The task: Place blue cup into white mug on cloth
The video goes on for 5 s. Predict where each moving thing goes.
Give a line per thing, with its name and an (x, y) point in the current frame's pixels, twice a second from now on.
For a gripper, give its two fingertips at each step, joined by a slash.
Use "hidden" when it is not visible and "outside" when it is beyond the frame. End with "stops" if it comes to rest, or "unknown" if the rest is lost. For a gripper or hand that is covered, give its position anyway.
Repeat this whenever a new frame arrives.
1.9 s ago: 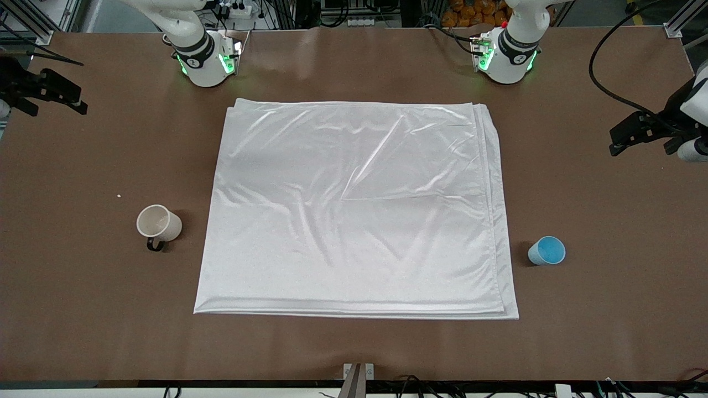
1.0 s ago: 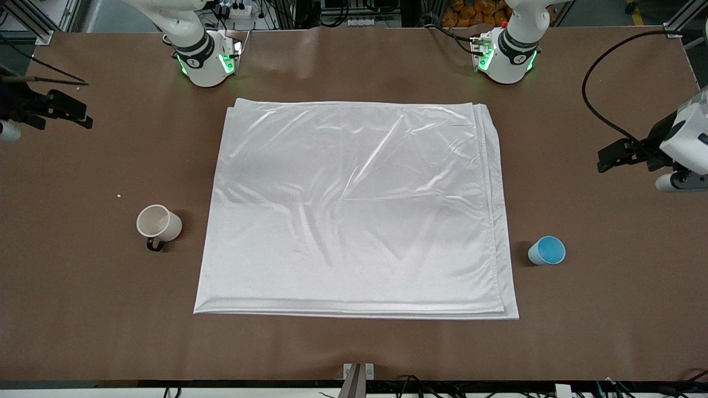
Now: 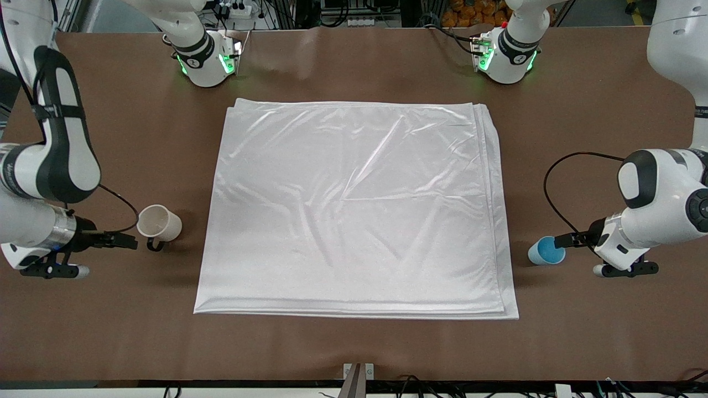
white mug with black handle: (159, 226) (159, 226) (159, 225) (162, 225) (180, 222) (221, 213) (271, 209) (311, 210) (350, 212) (362, 214) (364, 214)
blue cup: (547, 251) (547, 251) (547, 251) (547, 251) (549, 252) (550, 256) (544, 256) (512, 248) (480, 240) (451, 231) (421, 219)
robot's left gripper: (557, 245)/(588, 243) (558, 248)/(590, 246) (551, 251)/(581, 249) (553, 252)/(566, 251) (558, 253)/(559, 253) (561, 257)/(562, 257) (556, 259)/(558, 259) (527, 251)/(528, 251) (492, 242)/(494, 242) (457, 229)/(458, 229) (434, 219)/(436, 219)
robot's right gripper: (102, 244)/(134, 245) (128, 255)/(157, 257) (139, 243)/(159, 243) (150, 242)/(156, 242) (171, 240)/(177, 241) (210, 232)/(216, 234) (256, 226)/(262, 229) (293, 226)/(297, 230) (334, 222)/(337, 227) (341, 221)/(347, 230) (312, 219)/(329, 241)

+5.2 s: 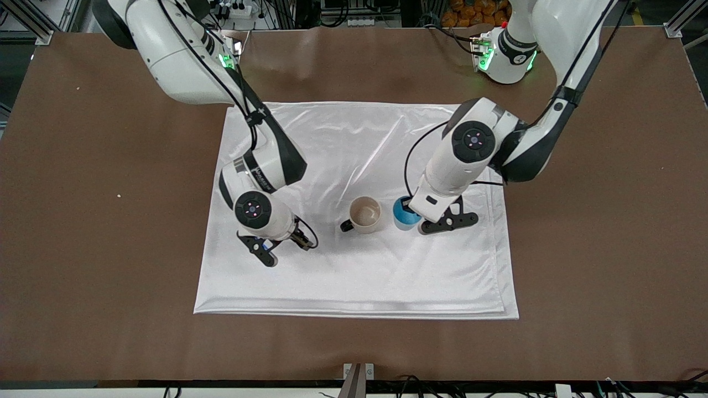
blue cup: (407, 213) (383, 208) (364, 206) (364, 211) stops
robot's left gripper: (418, 212)/(419, 211) (385, 203)/(387, 203) (377, 201)/(378, 201) (370, 204)/(384, 202) (391, 200)/(427, 195) (521, 167)/(567, 162) (599, 151)/(647, 146) (607, 151)/(654, 145) (620, 151)/(666, 144) (621, 153)/(667, 145) (608, 164)/(653, 157)
robot's right gripper: (283, 220)/(304, 241) (216, 229)/(243, 245) (204, 208)/(231, 221) (195, 165)/(223, 175) (139, 135)/(175, 141) (123, 151)/(162, 152) (103, 165)/(143, 167) (98, 174)/(138, 176) (95, 175)/(135, 177) (79, 173)/(119, 173) (73, 173)/(114, 170)

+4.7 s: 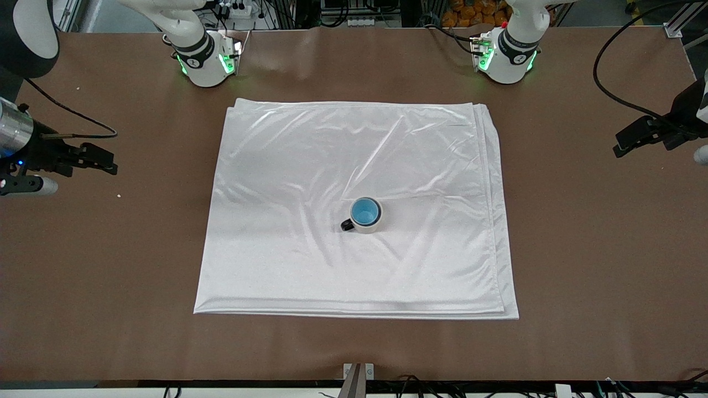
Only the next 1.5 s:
robot's left gripper: (617, 154)/(663, 147) (606, 166)/(650, 160) (613, 166)/(658, 161) (611, 165)/(656, 161)

